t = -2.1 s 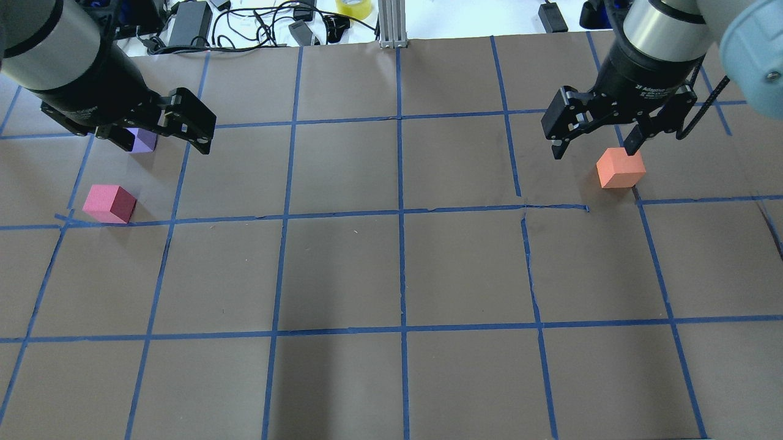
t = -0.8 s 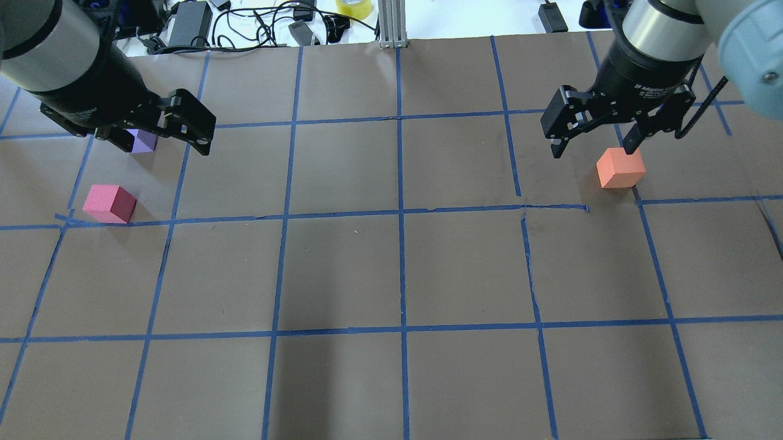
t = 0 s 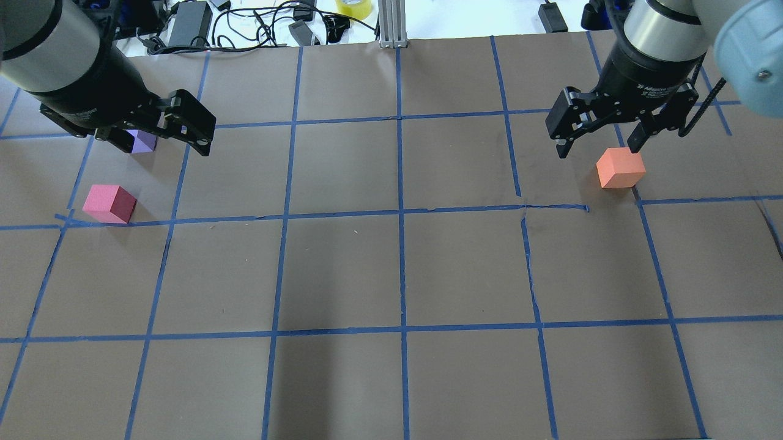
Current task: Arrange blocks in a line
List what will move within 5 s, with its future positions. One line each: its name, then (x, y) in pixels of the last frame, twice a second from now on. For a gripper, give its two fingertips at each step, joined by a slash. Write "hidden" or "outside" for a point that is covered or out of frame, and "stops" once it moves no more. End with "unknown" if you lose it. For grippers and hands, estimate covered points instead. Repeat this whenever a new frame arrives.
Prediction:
robot's right gripper: (563, 152)/(629, 148) (587, 145)/(651, 140) (615, 127)/(672, 124) (627, 133)/(676, 128) (613, 146)/(656, 143) (608, 153)/(651, 150) (609, 149)/(652, 145) (612, 144)/(656, 140) (606, 157)/(649, 153) (600, 167)/(641, 164) (605, 169)/(633, 168)

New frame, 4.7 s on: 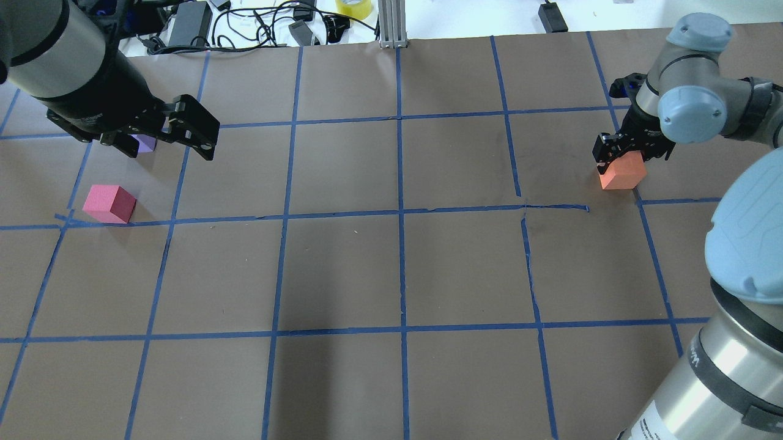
orange block: (621, 170) (602, 161) (559, 151) (482, 144) (420, 144) (385, 152) (374, 162) (371, 167) stops
robot's right gripper: (601, 169)/(638, 167) (603, 165)/(631, 165) (541, 151)/(571, 153) (462, 141)/(491, 143) (408, 142)/(436, 143) (371, 153)/(398, 153) (363, 162)/(389, 162) (354, 163)/(392, 164) (360, 137)/(402, 139) (435, 93)/(484, 96) (506, 105)/(562, 103)

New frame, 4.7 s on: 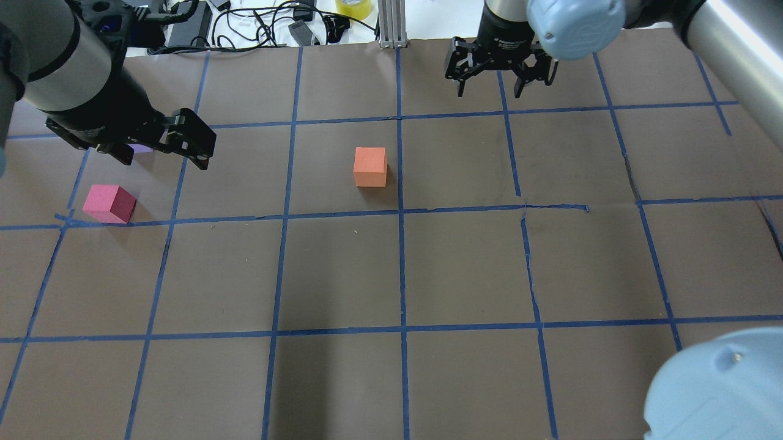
orange block: (371, 167) (371, 167) (371, 167) (371, 167) (371, 167) (371, 167) (371, 167) (371, 167) (371, 167) (371, 167) (360, 149)
robot's left gripper: (134, 159)/(204, 162) (136, 157)/(205, 160) (139, 157)/(207, 160) (141, 157)/(208, 160) (142, 147)/(209, 149) (183, 118)/(247, 113) (289, 130)/(343, 124) (333, 142)/(380, 138) (347, 158)/(388, 154) (355, 170)/(394, 166) (358, 159)/(382, 156)
robot's right gripper: (464, 93)/(516, 94) (521, 116)/(580, 112) (546, 125)/(611, 118) (528, 136)/(592, 133) (530, 139)/(595, 135) (531, 140)/(595, 137) (530, 159)/(593, 156) (536, 159)/(599, 155) (536, 158)/(599, 154) (535, 154)/(598, 150) (534, 150)/(597, 146)

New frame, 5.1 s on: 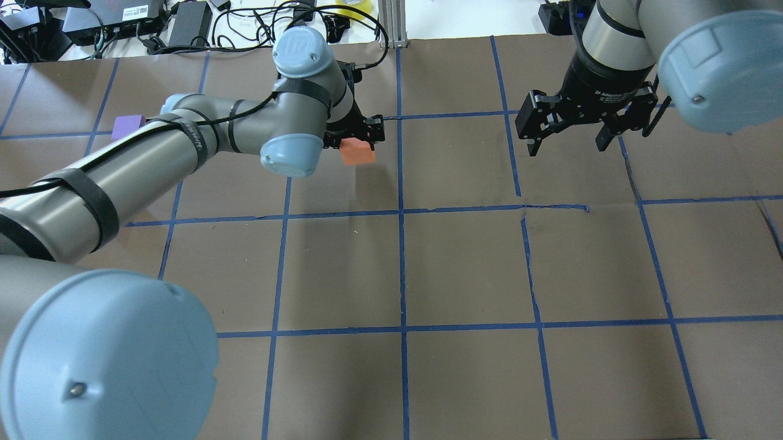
orange block: (357, 145) (261, 143) (165, 141) (131, 149) (113, 159) (109, 168) (116, 174) stops
robot's left gripper: (349, 151)/(373, 148) (264, 131)/(290, 128) (157, 140)/(182, 140) (101, 149)/(124, 152) (97, 164)/(120, 166) (102, 173)/(124, 174) (112, 180)/(133, 181) (103, 176)/(136, 178) (89, 136)/(128, 139) (141, 99)/(187, 106) (193, 106)/(244, 108)

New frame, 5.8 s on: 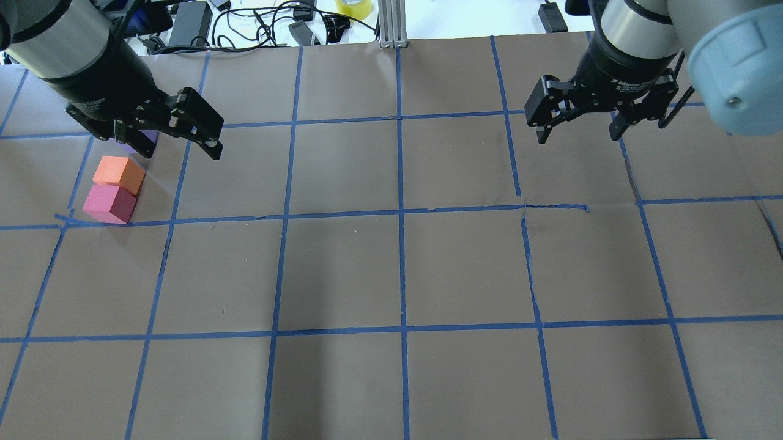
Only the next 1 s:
robot's left gripper: (148, 152)/(211, 152) (121, 145)/(189, 147) (122, 147)/(190, 148)

